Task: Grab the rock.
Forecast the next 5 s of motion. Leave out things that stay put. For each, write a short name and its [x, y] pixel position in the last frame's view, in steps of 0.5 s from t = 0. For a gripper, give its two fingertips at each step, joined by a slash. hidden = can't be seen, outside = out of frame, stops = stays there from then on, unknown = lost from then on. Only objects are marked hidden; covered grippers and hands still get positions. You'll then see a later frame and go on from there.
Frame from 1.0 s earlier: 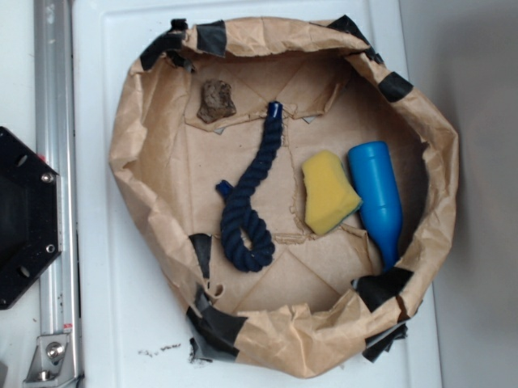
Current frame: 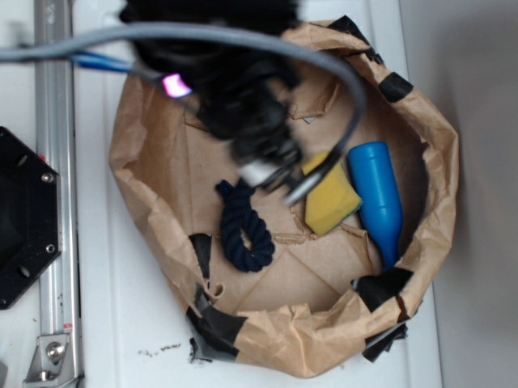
black robot gripper: [231, 155]/[267, 129] [236, 117]/[262, 83] [236, 113]/[259, 79] [223, 120]/[235, 82] [212, 107]/[222, 71] [212, 108]/[225, 73] [217, 112]/[227, 76] [205, 121]/[212, 84] [202, 121]/[209, 84] [201, 120]/[210, 86] [202, 120]/[214, 86]

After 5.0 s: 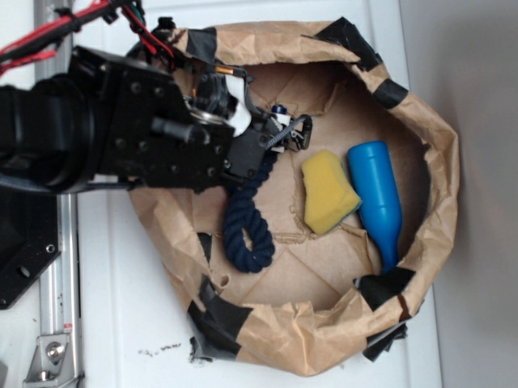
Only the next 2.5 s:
black robot gripper: [202, 120]/[214, 86] [208, 116]/[220, 84] [209, 107]/[222, 82] [219, 119]/[234, 96] [264, 191]/[285, 171] [277, 241]/[306, 231]

